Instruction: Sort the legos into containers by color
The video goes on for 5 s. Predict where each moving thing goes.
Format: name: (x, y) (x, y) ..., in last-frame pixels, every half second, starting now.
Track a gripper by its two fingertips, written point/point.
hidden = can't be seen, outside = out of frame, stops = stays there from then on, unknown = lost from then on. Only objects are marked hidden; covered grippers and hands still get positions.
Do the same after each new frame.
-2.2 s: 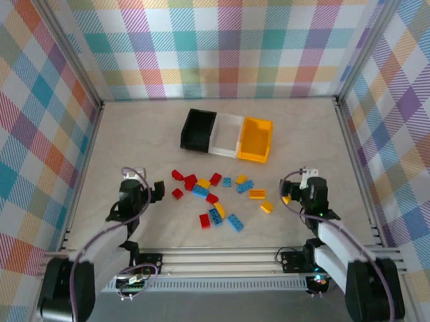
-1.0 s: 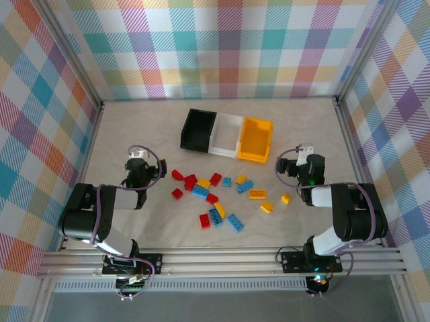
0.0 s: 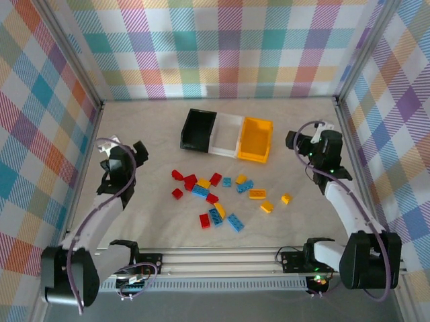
small yellow brick: (286, 199) (286, 199) (286, 199) (286, 198) (285, 197) (284, 196) (284, 196) (284, 196) hidden (254, 142) hidden
robot's left gripper: (113, 157)/(135, 145) (152, 163)/(175, 158) (170, 172)/(192, 171) (170, 174)/(193, 173) (171, 175)/(194, 175) (171, 175)/(194, 175) (172, 176)/(194, 175) (172, 176)/(194, 176) (174, 178)/(196, 177) (174, 180)/(196, 179) (174, 182)/(196, 181)
robot's right gripper: (293, 133)/(315, 139) (281, 172)/(302, 184) (276, 198)/(298, 211) (273, 195)/(293, 208) (271, 189)/(290, 199) (273, 189)/(288, 195) (278, 192)/(289, 195) (279, 193)/(286, 195) (269, 152)/(277, 154) (250, 139)/(257, 141) (246, 140)/(257, 142)

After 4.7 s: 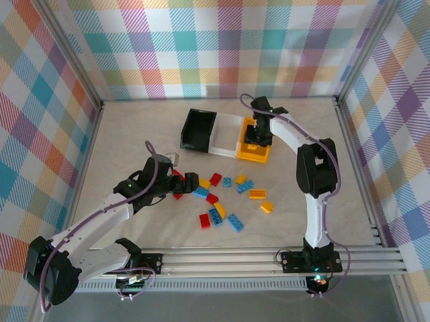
long yellow brick: (257, 194) (257, 194) (257, 194) (258, 194) (259, 194) (259, 189) (256, 163) (254, 143) (257, 142) stops
robot's left gripper: (174, 180)/(196, 179) (174, 181)/(196, 180) (177, 180)/(198, 179) (176, 181)/(197, 179) (175, 182)/(197, 180) (175, 181)/(196, 180) (175, 182)/(197, 180) (170, 183)/(193, 182) (171, 184)/(193, 183) (182, 185)/(203, 184) (186, 184)/(206, 184)
robot's right gripper: (248, 143)/(256, 144) (246, 141)/(259, 143) (254, 198)/(276, 196) (249, 200)/(270, 198) (248, 195)/(265, 194) (252, 193)/(267, 191) (244, 144)/(259, 143) (246, 142)/(260, 141) (245, 142)/(263, 141) (259, 200)/(277, 200) (255, 205)/(273, 205)

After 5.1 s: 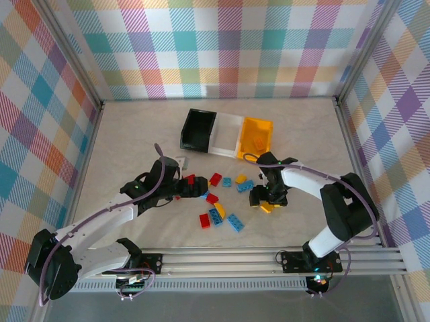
yellow brick: (267, 207) (265, 209) (266, 209) hidden hidden hidden (249, 145) stops
red brick: hidden hidden hidden hidden hidden hidden hidden hidden hidden (175, 178) (181, 156)
robot's left gripper: (185, 185)/(206, 184) (184, 185)/(205, 185) (184, 187)/(205, 186) (183, 188)/(204, 187) (181, 190)/(202, 190) (165, 191)/(188, 188) (166, 184)/(185, 179) (169, 176)/(184, 171) (169, 178)/(182, 174) (171, 176)/(176, 174) (172, 172)/(177, 171)
robot's right gripper: (254, 205)/(273, 205) (253, 212)/(269, 212) (259, 212)/(271, 211) (261, 208)/(268, 207) (247, 142)/(254, 142) (245, 142)/(257, 142) (242, 144)/(257, 143) (241, 171)/(256, 170) (241, 173)/(256, 171) (242, 174)/(257, 173) (242, 176)/(257, 176)

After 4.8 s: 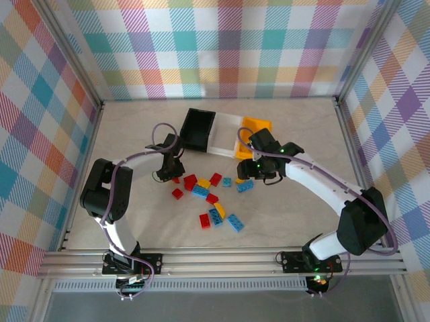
red brick: (175, 178) (189, 121) (193, 133) (195, 131) stops
long blue brick: (245, 186) (245, 186) hidden (245, 186) (245, 186) (239, 169) (233, 148) (228, 132) (226, 140) stops
robot's left gripper: (171, 176)/(176, 174) (183, 117)/(189, 115) (190, 129)/(195, 129) (188, 130)/(200, 128) (179, 135)/(193, 132) (172, 151)/(186, 148) (173, 170)/(188, 168) (169, 184)/(184, 182) (166, 193)/(183, 191) (167, 195)/(183, 195) (169, 193)/(183, 193)
robot's right gripper: (241, 174)/(256, 173) (240, 184)/(254, 183) (237, 188)/(252, 187) (236, 190)/(256, 186) (234, 186)/(253, 181) (238, 185)/(251, 181) (229, 145)/(243, 142) (220, 131)/(234, 128) (217, 130)/(234, 127) (225, 133)/(244, 132) (230, 149)/(249, 148)

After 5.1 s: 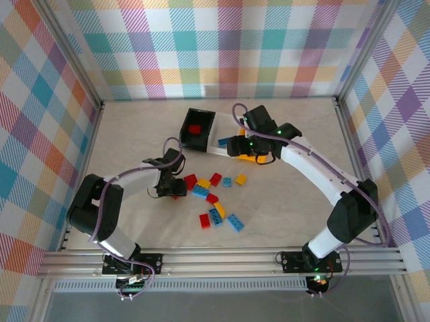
square red brick: (175, 195) (175, 195) hidden (193, 135) (194, 138) stops
long blue brick: (235, 223) (235, 223) (235, 223) (235, 223) (235, 223) (235, 223) hidden hidden hidden (225, 132) (225, 132)
robot's left gripper: (169, 193)/(182, 193) (172, 192)/(180, 191) (180, 148)/(189, 147) (189, 132)/(198, 132) (188, 131)/(202, 131) (188, 133)/(203, 132) (173, 152)/(189, 152) (171, 179)/(188, 178) (177, 181)/(194, 180) (182, 183)/(196, 182) (183, 183)/(194, 182)
robot's right gripper: (231, 149)/(249, 148) (232, 154)/(249, 153) (238, 166)/(255, 165) (228, 191)/(244, 186) (229, 230)/(244, 220) (231, 229)/(243, 220) (238, 222)/(243, 218) (228, 146)/(234, 144) (223, 132)/(229, 131) (221, 132)/(229, 131) (221, 135)/(234, 133)

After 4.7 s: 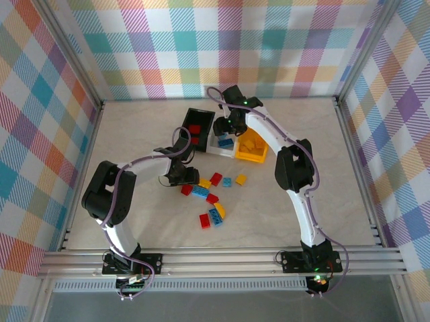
square red brick: (187, 190) (186, 190) (185, 191) (185, 191) (184, 191) (185, 169) (191, 143) (195, 134) stops
robot's left gripper: (183, 183)/(195, 182) (182, 183)/(195, 183) (179, 189)/(191, 189) (183, 188)/(191, 188) (182, 188)/(189, 188) (181, 174)/(189, 174) (189, 128)/(198, 128) (188, 127)/(201, 126) (185, 132)/(199, 131) (175, 138)/(190, 137) (169, 146)/(185, 145)
robot's right gripper: (218, 133)/(231, 130) (223, 134)/(238, 132) (229, 146)/(245, 144) (229, 153)/(245, 152) (228, 162)/(244, 160) (232, 170)/(248, 167) (234, 177)/(249, 175) (215, 220)/(230, 211) (213, 235)/(226, 226) (213, 231)/(226, 223) (212, 223)/(224, 216)

